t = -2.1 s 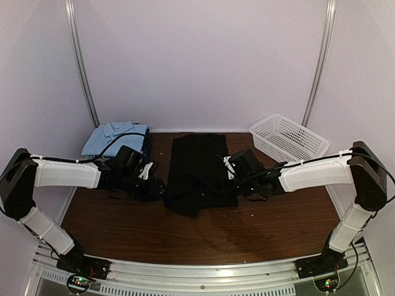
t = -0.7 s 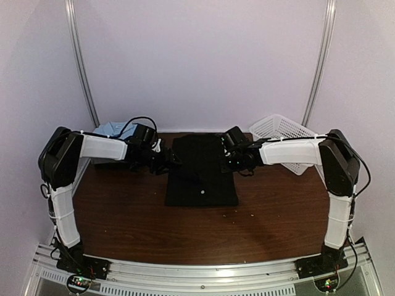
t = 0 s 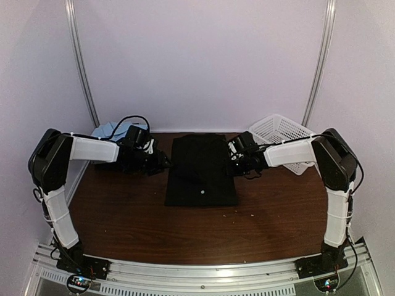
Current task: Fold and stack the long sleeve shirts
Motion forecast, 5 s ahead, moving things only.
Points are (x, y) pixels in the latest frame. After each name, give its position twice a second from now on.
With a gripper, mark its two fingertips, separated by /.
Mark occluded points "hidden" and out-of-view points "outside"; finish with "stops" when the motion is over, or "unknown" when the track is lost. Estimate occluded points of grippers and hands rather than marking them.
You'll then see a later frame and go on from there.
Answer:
left gripper: (173, 165)/(164, 171) (173, 165)/(168, 170) (176, 165)/(172, 168) (177, 165)/(174, 167) (176, 168)/(174, 170) (174, 166)/(171, 168) (172, 164)/(168, 166) (170, 162)/(166, 165) (170, 172)/(166, 176) (171, 180)/(168, 184) (174, 185)/(171, 190)
right gripper: (225, 170)/(227, 176) (222, 168)/(225, 174) (225, 168)/(227, 173) (227, 168)/(229, 171) (227, 167)/(229, 171) (228, 164)/(230, 169) (229, 161)/(231, 168) (229, 159)/(231, 167) (213, 172)/(215, 179) (206, 180)/(208, 185) (215, 186)/(218, 192)

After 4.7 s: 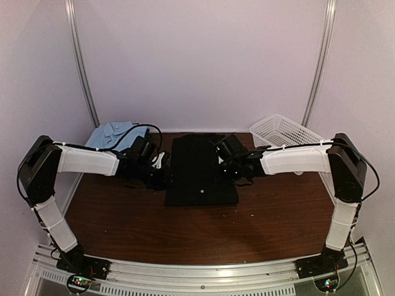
black button-up shirt: (201, 171) (201, 172) (201, 173) (201, 173) (201, 173) (201, 173) (201, 173) (201, 173) (200, 174) (199, 182) (198, 193)
left gripper: (173, 181)/(170, 186) (175, 188)/(171, 193) (170, 199)/(168, 204) (168, 201)/(165, 205) (167, 201)/(164, 205) (167, 201)/(164, 205) (166, 203)/(164, 207) (167, 203)/(165, 206) (167, 205)/(166, 207) (162, 213)/(161, 215) (156, 218)/(154, 220)
right gripper: (213, 176)/(215, 181) (217, 193)/(220, 199) (218, 195)/(220, 201) (219, 203)/(221, 208) (229, 206)/(231, 211) (237, 207)/(240, 213) (235, 206)/(237, 211) (233, 205)/(235, 209) (234, 206)/(236, 209) (236, 211)/(238, 215) (235, 212)/(236, 215)

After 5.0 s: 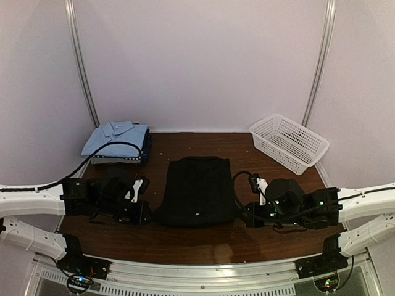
black button-up shirt: (198, 194) (198, 177) (199, 200) stops
left gripper: (156, 218)/(154, 220) (170, 158)/(168, 160) (167, 180)/(165, 182) (168, 174)/(167, 176) (169, 167)/(165, 170) (180, 172)/(175, 175) (185, 174)/(180, 177) (185, 172)/(181, 175) (177, 156)/(173, 159) (167, 184)/(163, 188) (167, 195)/(163, 199)
right gripper: (235, 212)/(236, 215) (226, 157)/(227, 160) (233, 180)/(234, 183) (235, 178)/(236, 181) (236, 172)/(239, 178) (210, 174)/(215, 180) (216, 175)/(221, 180) (222, 175)/(226, 179) (231, 165)/(236, 170) (222, 185)/(226, 191) (224, 195)/(228, 201)

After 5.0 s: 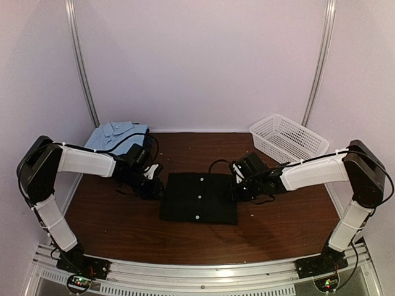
black button-up shirt: (199, 199) (199, 199) (200, 199) (201, 199) (193, 199) (181, 196) (171, 190) (170, 173) (175, 182) (188, 192) (194, 196)
left gripper: (167, 195)/(163, 199) (171, 198)/(168, 201) (171, 198)/(169, 201) (172, 197)/(169, 200) (166, 192)/(164, 194) (157, 181)/(155, 183) (159, 169)/(157, 172) (188, 156)/(186, 159) (194, 164)/(192, 166) (218, 176)/(215, 178) (211, 179)/(207, 181)
right gripper: (224, 195)/(228, 201) (227, 201)/(231, 206) (229, 202)/(231, 206) (230, 202)/(232, 206) (222, 200)/(224, 203) (207, 200)/(209, 203) (191, 200)/(193, 203) (177, 197)/(179, 200) (195, 189)/(201, 194) (227, 180)/(233, 187) (234, 177)/(239, 185)

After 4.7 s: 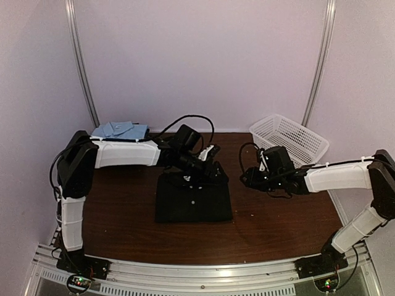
left gripper: (228, 180)/(225, 183) (199, 177)/(194, 181) (170, 175)/(164, 179) (165, 176)/(161, 179) (165, 176)/(162, 179) (165, 176)/(162, 179) (165, 176)/(163, 179) (165, 176)/(163, 179) (166, 176)/(164, 178) (167, 175)/(165, 177) (169, 172)/(167, 174)
right gripper: (239, 178)/(245, 186) (230, 177)/(235, 184) (221, 177)/(225, 183) (219, 180)/(222, 185) (220, 181)/(223, 185) (219, 180)/(222, 185) (217, 179)/(220, 184) (218, 182)/(220, 185) (219, 179)/(221, 183) (221, 177)/(223, 181) (224, 182)/(226, 185)

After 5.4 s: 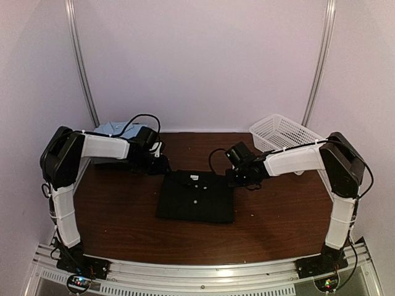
black button-up shirt: (196, 197) (196, 197) (197, 197) (203, 196) (233, 193) (239, 193) stops
left gripper: (172, 171)/(169, 174) (165, 167)/(161, 171) (155, 168)/(151, 171) (152, 173)/(149, 176) (152, 173)/(148, 177) (149, 174)/(146, 178) (142, 167)/(138, 171) (151, 161)/(146, 164) (154, 159)/(150, 163) stops
right gripper: (226, 183)/(228, 187) (211, 181)/(214, 187) (189, 187)/(192, 193) (196, 193)/(200, 198) (224, 189)/(227, 194) (226, 180)/(230, 186) (231, 152)/(240, 166) (249, 132)/(260, 151) (259, 125)/(271, 147) (259, 127)/(270, 148) (257, 130)/(269, 151)

